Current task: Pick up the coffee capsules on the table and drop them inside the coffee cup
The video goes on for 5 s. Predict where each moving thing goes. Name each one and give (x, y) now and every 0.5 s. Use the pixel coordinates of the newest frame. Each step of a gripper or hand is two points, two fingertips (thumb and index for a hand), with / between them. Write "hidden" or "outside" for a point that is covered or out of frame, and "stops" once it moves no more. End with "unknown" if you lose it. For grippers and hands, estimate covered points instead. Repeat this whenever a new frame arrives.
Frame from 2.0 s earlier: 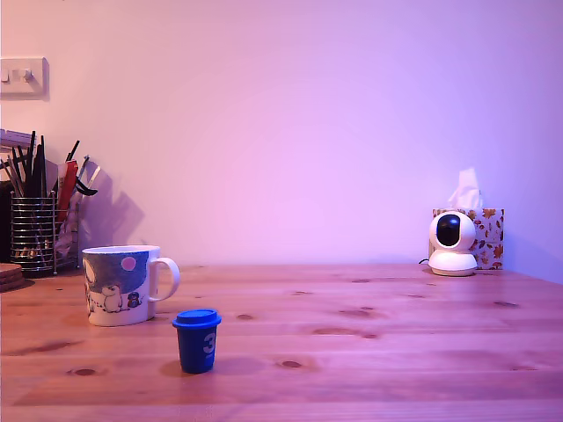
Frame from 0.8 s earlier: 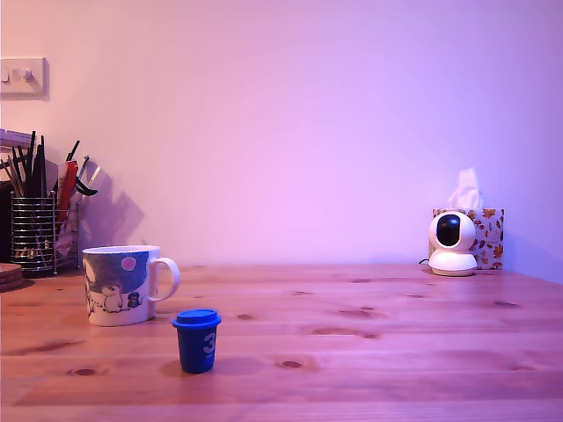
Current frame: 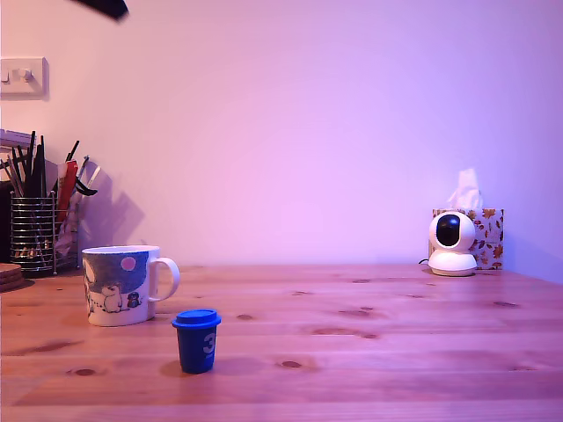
blue coffee capsule: (197, 340) (197, 340) (197, 340) (197, 340) (197, 340) (197, 340) (197, 340) (197, 340) (197, 334) (199, 318) (186, 223)
gripper: (121, 23)/(122, 23) (116, 130)/(116, 130) (85, 181)/(85, 181) (64, 241)/(72, 238) (120, 279)/(131, 282) (161, 309)/(174, 314) (187, 345)/(201, 355) (204, 348)/(219, 359) (208, 346)/(217, 352) (209, 342)/(218, 346) (202, 227)/(213, 225)

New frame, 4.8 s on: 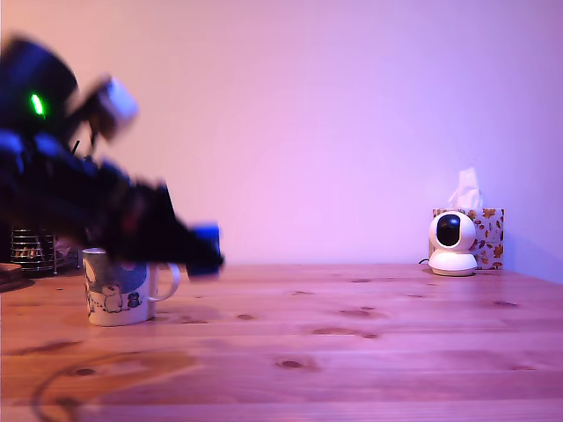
blue coffee capsule: (201, 251) (163, 182) (121, 150) (96, 173) (104, 206) (116, 221) hidden hidden hidden hidden hidden
dark gray coffee capsule: hidden hidden hidden hidden hidden hidden (315, 293) (156, 378) (151, 372) (146, 367) (143, 363)
human hand: outside outside outside outside outside outside (286, 294)/(337, 300) (123, 397)/(176, 396) outside outside outside
gripper: (212, 269)/(223, 268) (166, 187)/(180, 183) (121, 161)/(138, 156) (92, 182)/(110, 179) (110, 218)/(125, 216) (111, 242)/(127, 239) (104, 236)/(138, 230) (110, 193)/(140, 186) (109, 175)/(113, 174) (108, 79)/(108, 79) (86, 41)/(86, 41)

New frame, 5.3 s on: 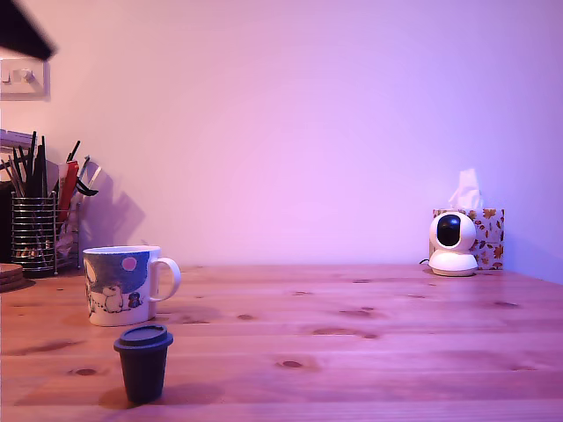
dark gray coffee capsule: (143, 363) (143, 363) (143, 363) (143, 363) (143, 363) (143, 363) (143, 363) (144, 363) (147, 357) (160, 337) (172, 317)
gripper: (39, 61)/(39, 61) outside outside outside (23, 291)/(15, 294) (88, 344)/(81, 353) (150, 372)/(148, 386) (164, 377)/(165, 398) (162, 383)/(162, 396) (162, 382)/(166, 392) (186, 342)/(193, 347)

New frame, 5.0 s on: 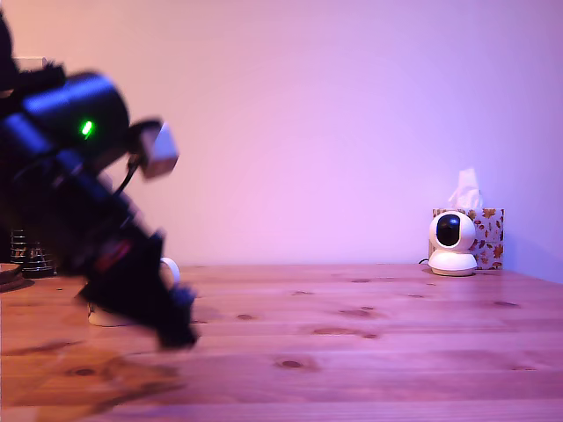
dark gray coffee capsule: (172, 317) (159, 228) (140, 155) (102, 144) (79, 145) (90, 187) (103, 215) (109, 238) (117, 261) hidden hidden
gripper: (186, 342)/(193, 347) (201, 210)/(213, 208) (147, 174)/(163, 172) (104, 164)/(123, 158) (87, 159)/(107, 154) (97, 205)/(118, 201) (103, 244)/(124, 241) (110, 249)/(130, 246) (106, 251)/(141, 246) (109, 252)/(137, 247) (160, 187)/(160, 187)

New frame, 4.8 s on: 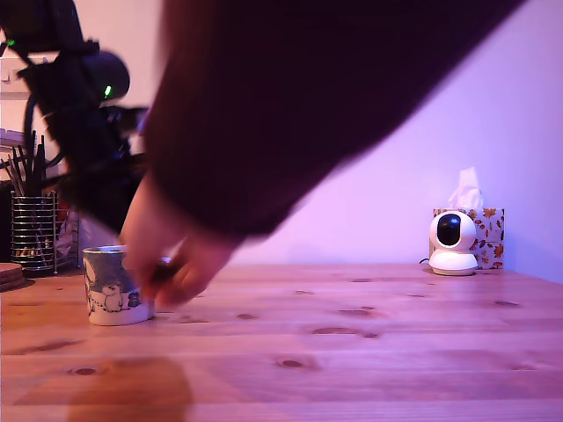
brown coffee capsule: (162, 276) (148, 318) stops
human hand: (146, 292)/(164, 301) (135, 326)/(151, 330) outside outside outside outside outside outside outside outside outside
gripper: (133, 239)/(142, 238) (162, 165)/(163, 165) (186, 152)/(186, 152) (184, 165)/(184, 165) (134, 123)/(134, 122) (78, 127)/(78, 127) (43, 157)/(43, 156) (49, 178)/(51, 177) (29, 224)/(61, 213) (65, 251)/(96, 248) (101, 273)/(129, 274)

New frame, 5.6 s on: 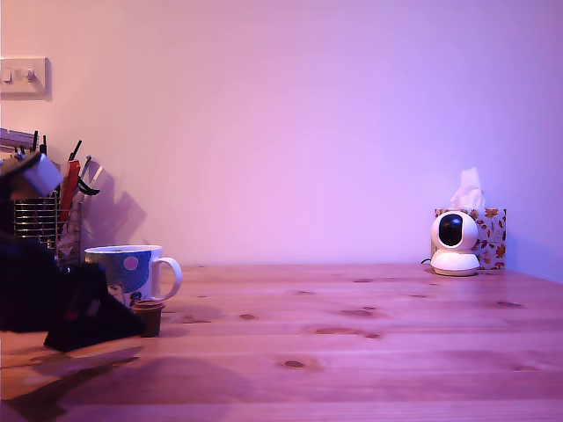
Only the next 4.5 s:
brown coffee capsule: (150, 318) (150, 318) hidden hidden (178, 308) (199, 303) (198, 303) stops
gripper: (116, 321)/(143, 326) (131, 323)/(161, 328) (154, 316)/(182, 320) (157, 323)/(176, 327) (163, 317)/(173, 319) (164, 318)/(183, 321) (173, 302)/(193, 304) (180, 267)/(191, 267) (170, 281)/(170, 281) (162, 274)/(162, 274)

